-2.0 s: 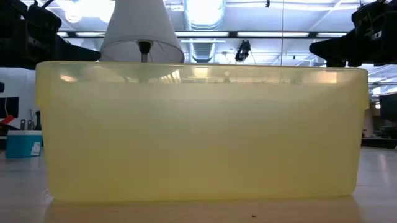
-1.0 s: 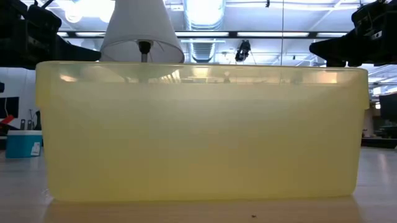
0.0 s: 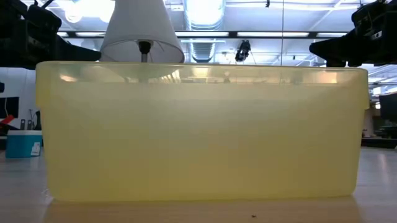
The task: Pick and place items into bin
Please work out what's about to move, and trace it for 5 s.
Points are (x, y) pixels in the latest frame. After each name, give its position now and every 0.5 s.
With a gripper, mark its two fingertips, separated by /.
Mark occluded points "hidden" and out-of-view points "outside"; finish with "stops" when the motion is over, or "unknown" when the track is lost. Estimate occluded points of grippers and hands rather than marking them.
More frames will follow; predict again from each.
robot's left gripper: (99, 59)/(99, 59) (99, 59)/(99, 59) (100, 59)/(99, 59) (100, 59)/(99, 59) (100, 59)/(99, 59) (99, 59)/(99, 59) (100, 59)/(99, 59) (100, 52)/(100, 52) (102, 39)/(102, 38) (104, 33)/(103, 33) (104, 32)/(103, 31)
robot's right gripper: (309, 47)/(308, 48) (309, 47)/(308, 48) (309, 47)/(308, 48) (309, 47)/(308, 48) (309, 47)/(308, 48) (309, 47)/(308, 48) (309, 47)/(308, 48) (309, 46)/(308, 47) (305, 39)/(304, 41) (298, 34)/(295, 39) (277, 36)/(276, 41)

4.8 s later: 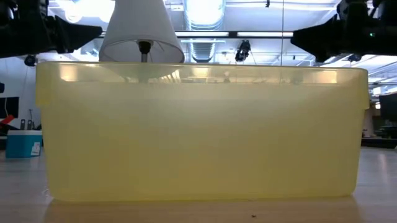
robot's right gripper: (288, 35)/(286, 40) (263, 43)/(263, 49) (257, 52)/(259, 57) (247, 61)/(251, 68) (243, 75)/(248, 80) (250, 93)/(256, 96) (254, 114)/(259, 116) (251, 120)/(257, 121) (255, 134)/(260, 134) (250, 135)/(256, 136) (253, 140)/(259, 141)

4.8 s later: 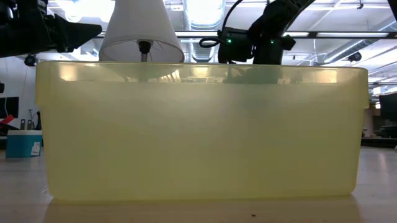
robot's right gripper: (251, 137)/(256, 138) (253, 144)/(259, 145) (255, 145)/(259, 146) (258, 145)/(259, 146) (260, 146)/(260, 146) (254, 136)/(254, 136) (254, 131)/(254, 131) (253, 125)/(253, 125) (246, 111)/(246, 111) (244, 103)/(244, 103) (236, 94)/(236, 94)

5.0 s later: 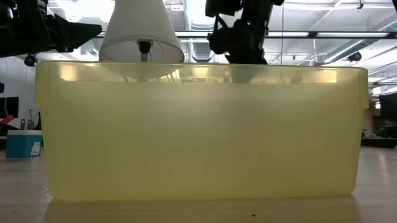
white and green card reader box: hidden hidden (201, 73) (189, 65) (191, 54) (197, 43) (203, 43) (199, 43) (198, 42) (205, 29) (216, 19)
robot's right gripper: (236, 94)/(236, 94) (212, 79)/(212, 79) (195, 67)/(195, 67) (183, 61)/(183, 61) (188, 44)/(188, 44) (197, 35)/(197, 35) (204, 37)/(204, 37) (204, 33)/(204, 33) (206, 31)/(206, 31) (219, 21)/(219, 21) (240, 9)/(240, 9)

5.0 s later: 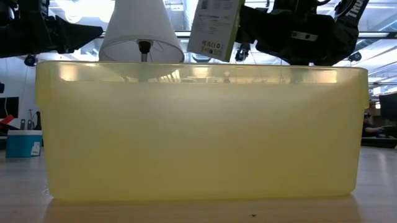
white and green card reader box: (216, 19) (236, 10) (251, 3) (249, 4) (244, 6) (244, 6) (241, 8) (240, 9) (239, 10) (238, 12) (236, 14)
robot's left gripper: (105, 33)/(104, 33) (105, 35)/(104, 34) (106, 36)/(105, 36) (100, 24)/(96, 23) (105, 20)/(101, 19) (111, 12)/(106, 11) (139, 22)/(134, 22) (161, 31)/(158, 31) (174, 24)/(170, 24) (190, 25)/(185, 24) (209, 22)/(196, 19)
robot's right gripper: (240, 9)/(240, 9) outside outside outside outside outside outside outside outside (271, 1)/(271, 1) (269, 2)/(269, 2)

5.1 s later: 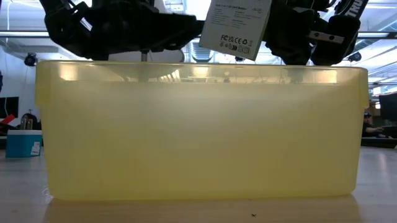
robot's left gripper: (211, 17)/(199, 12) (214, 18)/(202, 10) (227, 32)/(215, 26) (229, 32)/(218, 27) (228, 31)/(220, 27) (226, 30)/(222, 28) (224, 30)/(223, 29) (224, 30)/(223, 30) (224, 30)/(223, 30) (222, 31)/(221, 31) (209, 25)/(208, 24)
robot's right gripper: (269, 2)/(269, 2) (269, 2)/(269, 2) (265, 4)/(265, 4) (265, 5)/(265, 5) (265, 5)/(265, 5) (265, 5)/(265, 5) (265, 5)/(265, 5) (266, 5)/(264, 5) (276, 6)/(258, 4) (270, 13)/(252, 12) (261, 19)/(245, 18)

